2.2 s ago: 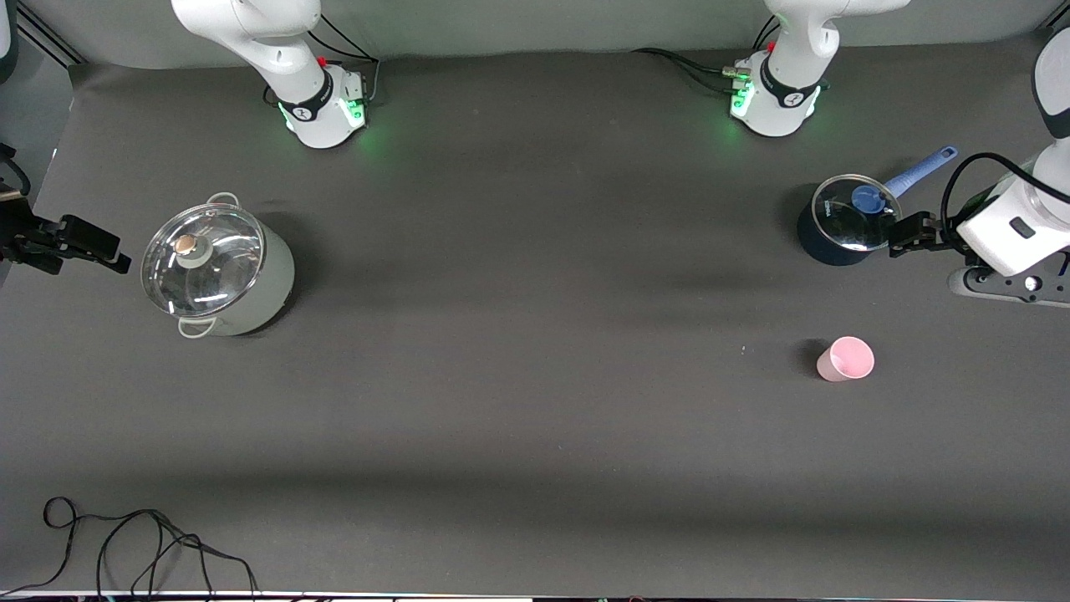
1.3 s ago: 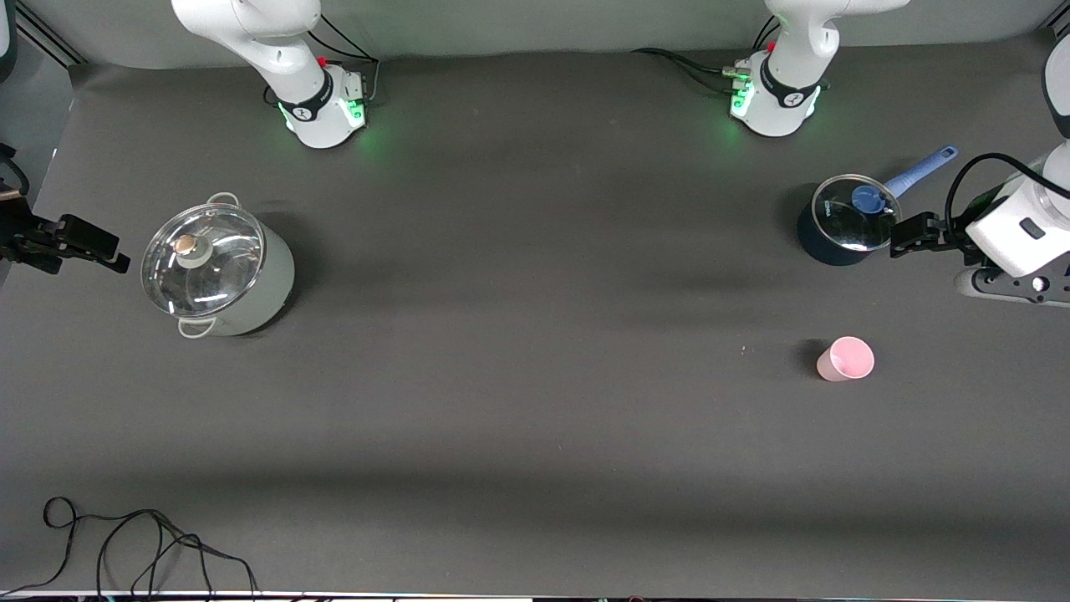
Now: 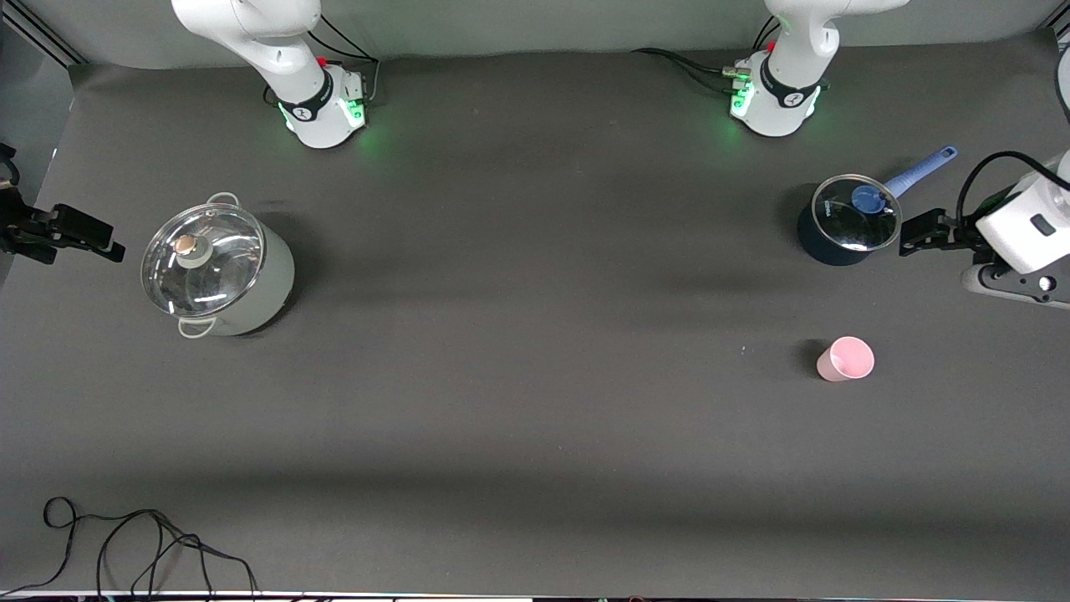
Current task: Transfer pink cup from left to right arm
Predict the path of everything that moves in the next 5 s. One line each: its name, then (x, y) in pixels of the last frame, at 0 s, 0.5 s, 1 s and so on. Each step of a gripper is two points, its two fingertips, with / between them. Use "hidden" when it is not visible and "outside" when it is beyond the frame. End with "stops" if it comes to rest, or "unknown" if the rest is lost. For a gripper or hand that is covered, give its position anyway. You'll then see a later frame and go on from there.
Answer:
pink cup: (846, 360) (846, 360) (846, 360) (846, 360) (846, 360) (846, 360) (846, 360) (846, 360) (846, 360) (842, 362) (822, 374)
robot's left gripper: (904, 250)/(972, 262) (943, 249)/(1007, 275) (988, 257)/(1044, 301) (1026, 280)/(1062, 335) (994, 307)/(1018, 359) (941, 328)/(959, 376) (892, 331)/(906, 376) (865, 330)/(878, 374) (853, 335)/(866, 379) (831, 341)/(844, 385) (823, 346)/(833, 383)

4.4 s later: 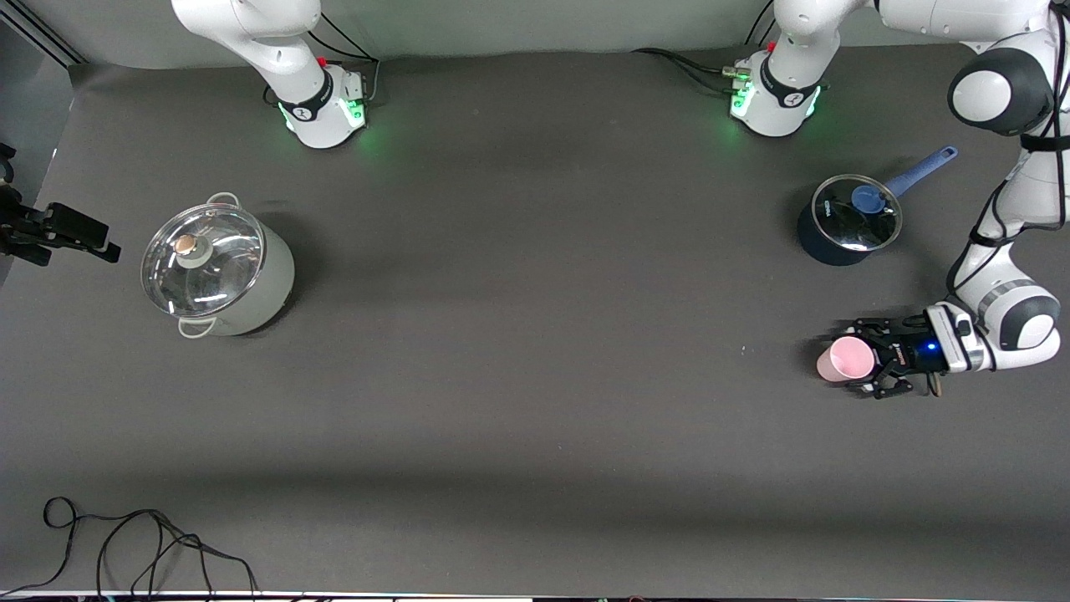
pink cup: (846, 360) (826, 372) (806, 384) (770, 407) (689, 455) (582, 456) (478, 416) (436, 377) (413, 352) (421, 361) (420, 361)
robot's left gripper: (835, 340)/(849, 384) (826, 343)/(838, 385) (810, 354)/(818, 385) (744, 398)/(754, 432) (659, 448)/(672, 488) (555, 455)/(574, 495) (452, 412)/(476, 449) (411, 377)/(435, 412) (391, 356)/(416, 390) (398, 367)/(425, 398) (396, 367)/(423, 398)
robot's right gripper: (51, 259)/(115, 256) (48, 255)/(110, 260) (55, 234)/(95, 270) (65, 216)/(84, 269) (65, 216)/(84, 268) (64, 217)/(90, 265) (76, 217)/(105, 264) (92, 216)/(125, 261) (180, 236)/(222, 277) (291, 260)/(335, 303) (329, 289)/(370, 332)

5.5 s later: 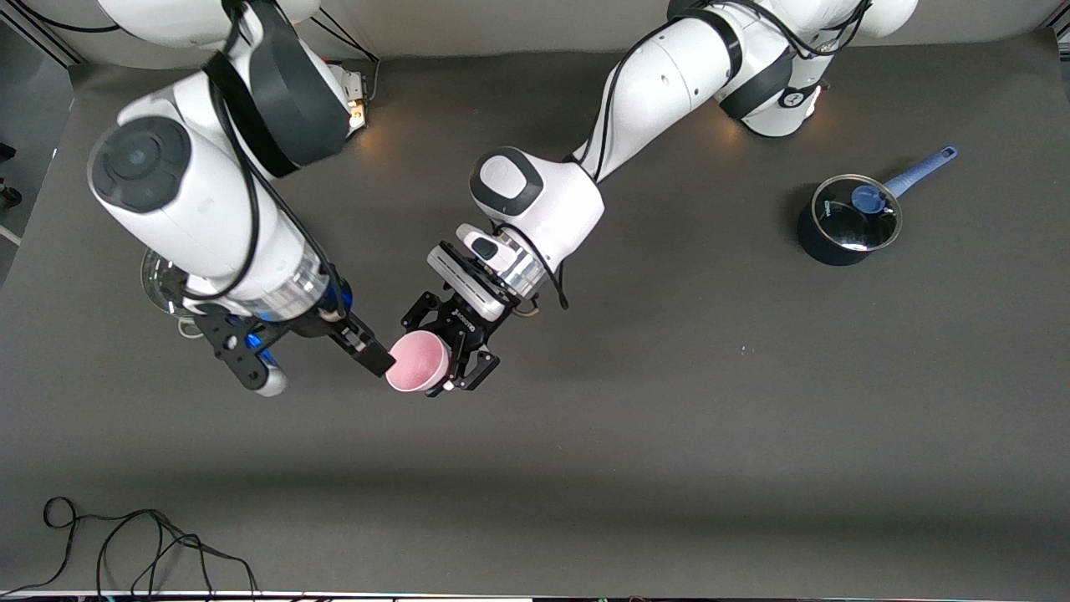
pink cup: (420, 361) (420, 361) (420, 361) (420, 361) (421, 362) (421, 365) (408, 376) (347, 409) (237, 438) (126, 438) (79, 377)
robot's left gripper: (396, 367)/(423, 398) (395, 367)/(423, 398) (395, 367)/(423, 398) (395, 367)/(423, 398) (398, 370)/(427, 401) (398, 370)/(427, 401) (394, 359)/(435, 403) (402, 376)/(439, 425) (487, 395)/(514, 460) (723, 343)/(730, 413) (886, 245)/(894, 312)
robot's right gripper: (347, 323)/(387, 365) (366, 337)/(406, 378) (378, 336)/(418, 373) (393, 350)/(408, 364) (400, 354)/(402, 355) (400, 354)/(401, 355) (400, 356)/(401, 357) (321, 394)/(322, 395) (213, 422)/(214, 423) (98, 427)/(99, 428) (31, 363)/(33, 363)

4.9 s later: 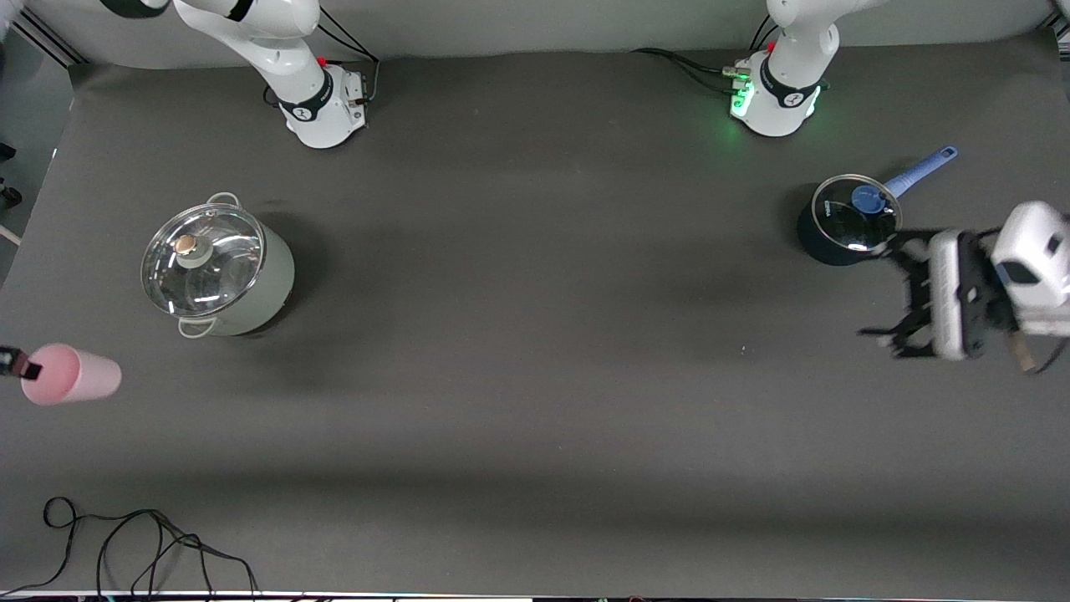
pink cup: (70, 375) (115, 385) (151, 395) (180, 405) (209, 415) (221, 421) stops
robot's left gripper: (857, 262)/(861, 329) (965, 198)/(1008, 259) (960, 229)/(1039, 247) (917, 259)/(986, 261) (892, 259)/(959, 263) (873, 255)/(941, 260) (860, 257)/(932, 262) (884, 252)/(955, 256) (887, 255)/(960, 263) stops
robot's right gripper: (35, 374)/(37, 375) (72, 379)/(73, 379) (146, 399)/(148, 399) (185, 417)/(187, 417) (195, 421)/(196, 421) (192, 423)/(200, 422) (171, 421)/(208, 420) (136, 410)/(183, 407) (81, 357)/(134, 358) (99, 288)/(159, 286) (97, 274)/(156, 272)

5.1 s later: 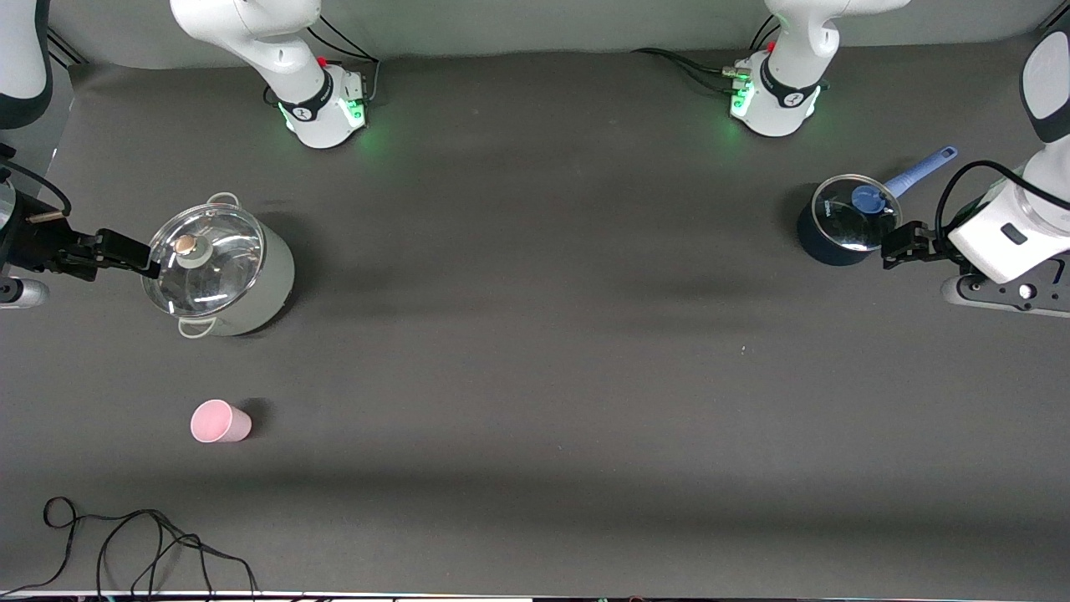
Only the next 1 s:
robot's right gripper: (97, 274)/(155, 273) (70, 270)/(128, 271) (77, 271)/(138, 269)

